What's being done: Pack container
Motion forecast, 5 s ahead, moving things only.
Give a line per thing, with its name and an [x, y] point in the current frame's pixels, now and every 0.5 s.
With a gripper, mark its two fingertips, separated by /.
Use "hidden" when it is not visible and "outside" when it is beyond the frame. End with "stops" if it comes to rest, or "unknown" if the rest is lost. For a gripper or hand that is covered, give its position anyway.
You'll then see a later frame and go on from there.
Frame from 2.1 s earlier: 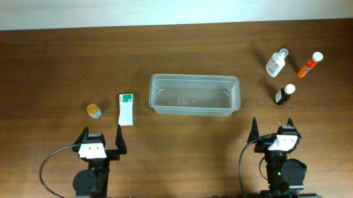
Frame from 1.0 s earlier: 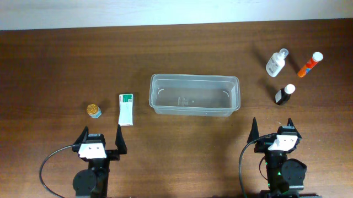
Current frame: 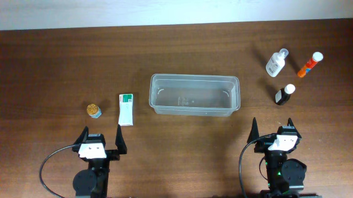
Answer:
robot's right gripper: [255, 119]/[285, 120] [255, 119]/[285, 120] [255, 119]/[285, 120] [249, 120]/[277, 119] [241, 121]/[266, 112] [262, 93]/[297, 90] [279, 77]/[313, 80] [281, 90]/[310, 96] [276, 95]/[303, 98] [276, 89]/[302, 91] [275, 94]/[298, 95]

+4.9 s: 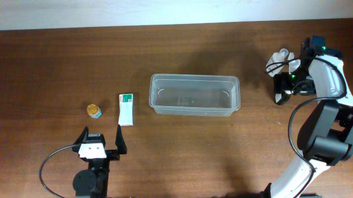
small dark bottle with white cap: [285, 95] [286, 95] [287, 95] [285, 95] [279, 94] [272, 87] [257, 85] [240, 84] [230, 88] [226, 93] [224, 94]
robot's right gripper: [275, 93]/[298, 94] [280, 94]/[295, 95] [284, 94]/[290, 95] [282, 93]/[286, 94] [276, 95]/[279, 95] [272, 87]/[274, 88] [239, 73]/[242, 73] [230, 74]/[233, 73] [227, 88]/[230, 88] [223, 93]/[226, 93] [220, 92]/[229, 93]

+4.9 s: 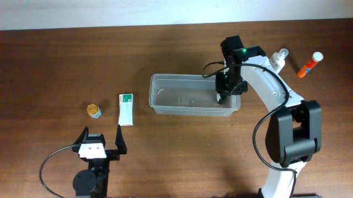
small dark bottle with white cap: [224, 94] [222, 95] [216, 94] [216, 94] [216, 94] [216, 94] [216, 94] [216, 94] [219, 94] [225, 93] [227, 93]
robot's right gripper: [220, 92]/[229, 93] [223, 82]/[233, 83] [226, 79]/[236, 79] [212, 80]/[222, 80] [211, 85]/[220, 85] [211, 88]/[220, 88] [211, 92]/[220, 92] [212, 95]/[218, 94] [215, 94]/[222, 94] [221, 93]/[228, 93] [222, 96]/[233, 95]

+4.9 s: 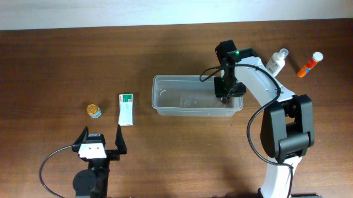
robot's right gripper: [221, 96]/[232, 96] [223, 79]/[236, 78] [250, 64]/[278, 65] [274, 57]/[302, 56] [265, 63]/[290, 61] [264, 63]/[288, 59] [260, 65]/[283, 60] [264, 64]/[287, 60] [264, 66]/[285, 62] [266, 64]/[283, 62] [266, 63]/[284, 60]

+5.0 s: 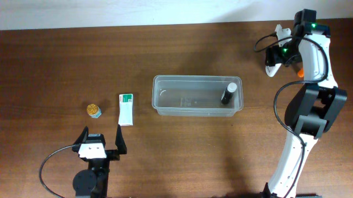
white bottle with clear cap: [276, 63] [276, 63] [276, 63] [276, 63] [274, 64] [287, 42] [269, 67] [236, 73] [228, 76] [222, 80] [223, 80]
robot's right gripper: [266, 63]/[284, 60] [269, 60]/[283, 59] [272, 60]/[279, 60] [271, 60]/[277, 60] [271, 60]/[275, 61] [284, 40]/[289, 40] [265, 67]/[272, 67] [233, 71]/[239, 70] [218, 72]/[224, 72] stops

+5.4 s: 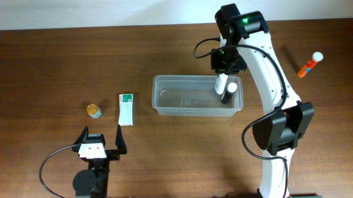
white bottle with clear cap: [222, 80] [222, 83] [221, 85] stops
robot's right gripper: [218, 73]/[224, 74] [217, 76]/[222, 76] [217, 81]/[222, 81] [217, 81]/[222, 81] [216, 83]/[221, 83] [215, 82]/[220, 82] [215, 82]/[220, 82] [216, 82]/[221, 82] [216, 82]/[222, 82] [215, 82]/[224, 82] [228, 59]/[239, 59]

